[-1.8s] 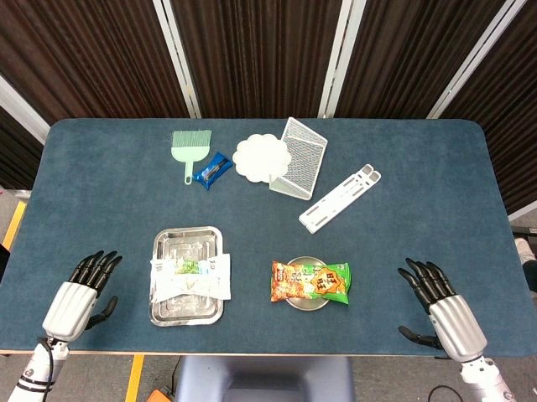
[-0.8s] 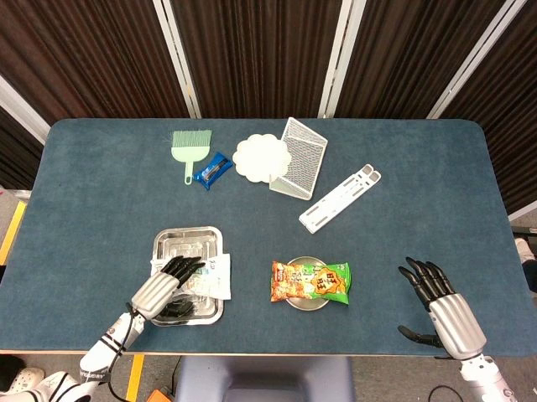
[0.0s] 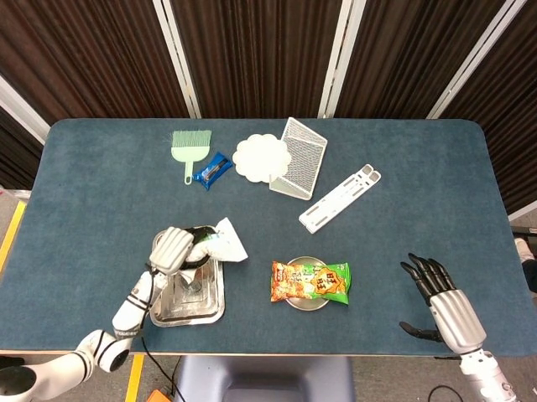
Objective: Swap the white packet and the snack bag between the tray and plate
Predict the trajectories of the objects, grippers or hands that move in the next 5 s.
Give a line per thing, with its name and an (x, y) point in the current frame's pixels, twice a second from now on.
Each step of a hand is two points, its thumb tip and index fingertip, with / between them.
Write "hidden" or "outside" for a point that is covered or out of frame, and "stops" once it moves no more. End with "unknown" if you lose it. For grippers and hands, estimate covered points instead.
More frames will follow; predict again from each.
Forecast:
white packet: (211, 249) (262, 230) (274, 233) stops
orange and green snack bag: (310, 282) (310, 282) (310, 282) (310, 282) (310, 282) (310, 282) (307, 286) (304, 285) (272, 306) (260, 324) (260, 327)
left robot hand: (208, 256)/(215, 231) (258, 239)/(266, 213) (268, 236)/(281, 203) (227, 254)/(240, 217) (160, 276)/(167, 236) (129, 281)/(133, 239) (123, 279)/(126, 237) (117, 278)/(119, 236) (111, 277)/(111, 235) (105, 275)/(102, 233) (102, 274)/(99, 231)
right robot hand: (399, 322)/(400, 262) (404, 311)/(407, 252) (404, 310)/(406, 250) (374, 317)/(369, 259) (337, 321)/(325, 267) (318, 312)/(307, 269) (315, 303)/(307, 276) (311, 299)/(306, 276) (281, 319)/(273, 296) (276, 338)/(254, 291) (299, 299)/(286, 241)

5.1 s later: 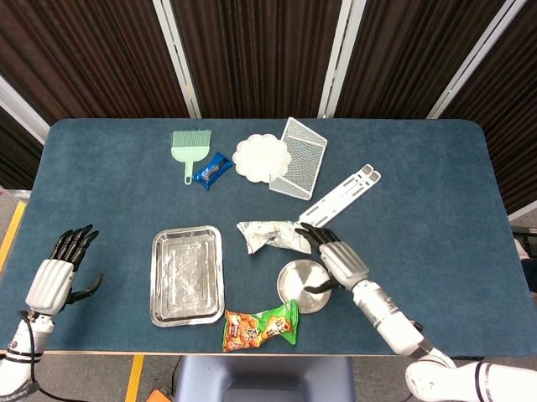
white packet: (274, 236) (274, 236) (290, 240) (312, 270) (321, 285) (316, 285) stops
orange and green snack bag: (260, 327) (260, 327) (260, 327) (260, 327) (260, 327) (259, 326) (259, 326) (259, 326) (263, 328) (266, 326) (262, 312)
left robot hand: (102, 274)/(98, 231) (97, 272)/(95, 230) (98, 272)/(96, 230) (102, 275)/(100, 233) (105, 278)/(104, 235) (115, 288)/(117, 244) (168, 327)/(183, 284) (217, 345)/(240, 304) (244, 346)/(267, 308) (254, 338)/(271, 310) (251, 322)/(261, 303)
right robot hand: (305, 288)/(294, 229) (266, 255)/(258, 203) (269, 242)/(270, 219) (292, 272)/(289, 249) (304, 288)/(299, 259) (315, 294)/(302, 242) (372, 312)/(369, 251) (396, 314)/(396, 252) stops

